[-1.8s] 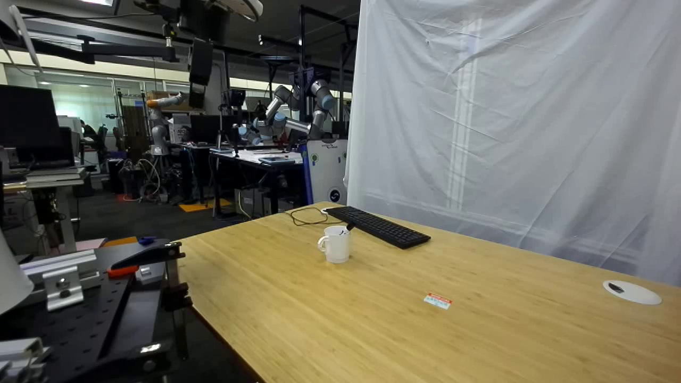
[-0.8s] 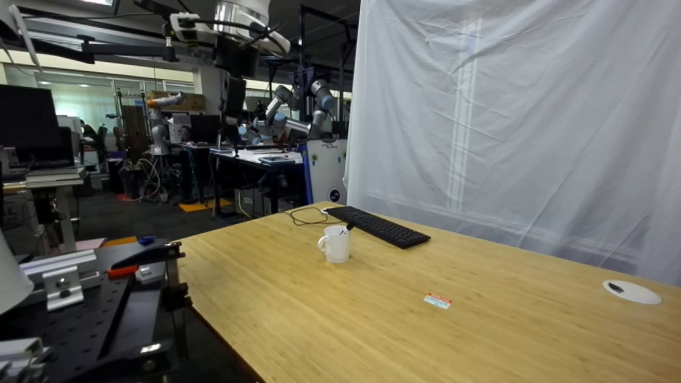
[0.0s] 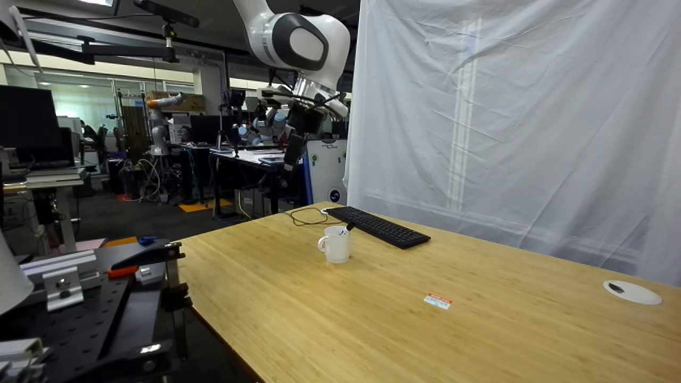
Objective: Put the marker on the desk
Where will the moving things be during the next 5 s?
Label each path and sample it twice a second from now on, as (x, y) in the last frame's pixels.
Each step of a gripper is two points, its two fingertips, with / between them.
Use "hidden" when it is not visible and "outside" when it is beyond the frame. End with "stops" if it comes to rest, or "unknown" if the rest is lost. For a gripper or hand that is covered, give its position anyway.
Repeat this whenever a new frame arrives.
gripper: (286, 179)/(290, 172) (303, 193)/(314, 191) (309, 177)/(319, 181) (317, 177)/(321, 185) (334, 187)/(335, 195) (353, 180)/(357, 188) (353, 180)/(358, 188) (353, 180)/(358, 188) (353, 181)/(357, 189) (357, 196)/(365, 201) (364, 206)/(373, 210)

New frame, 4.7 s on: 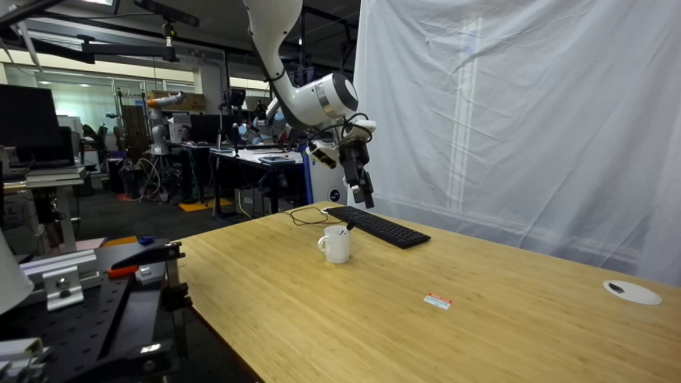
black and white marker: (340, 237) (340, 237) (340, 237) (340, 237) (340, 237) (338, 240) (336, 239) (337, 230) (337, 212) (337, 202) (327, 200)
gripper: (361, 202)/(370, 207) (365, 207)/(374, 210) (351, 222)/(361, 224) (344, 224)/(355, 225) (343, 230)/(354, 231) (346, 236)/(352, 237) (349, 237)/(351, 238) (352, 227)/(354, 227) (353, 206)/(355, 206) (356, 196)/(357, 195) (347, 198)/(346, 196)

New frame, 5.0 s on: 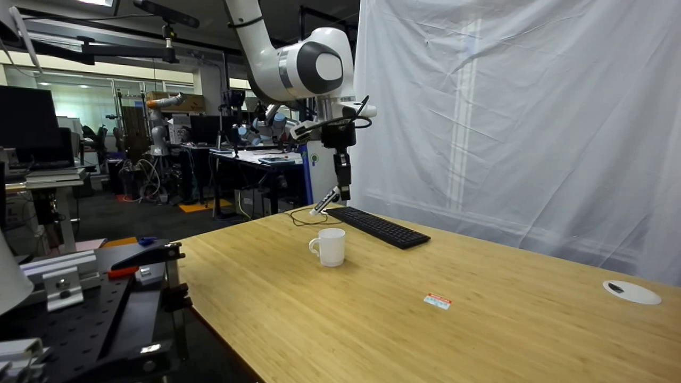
black and white marker: (327, 200) (317, 223) (332, 242) (338, 259) (343, 277) (348, 289) (349, 293) (351, 296) stops
gripper: (347, 198)/(346, 196) (341, 225)/(338, 222) (357, 246)/(350, 243) (360, 264)/(353, 261) (362, 286)/(356, 283) (367, 289)/(361, 285) (366, 288)/(361, 285) (376, 289)/(357, 278) (378, 253)/(355, 244) (355, 212)/(336, 207) (340, 198)/(324, 196)

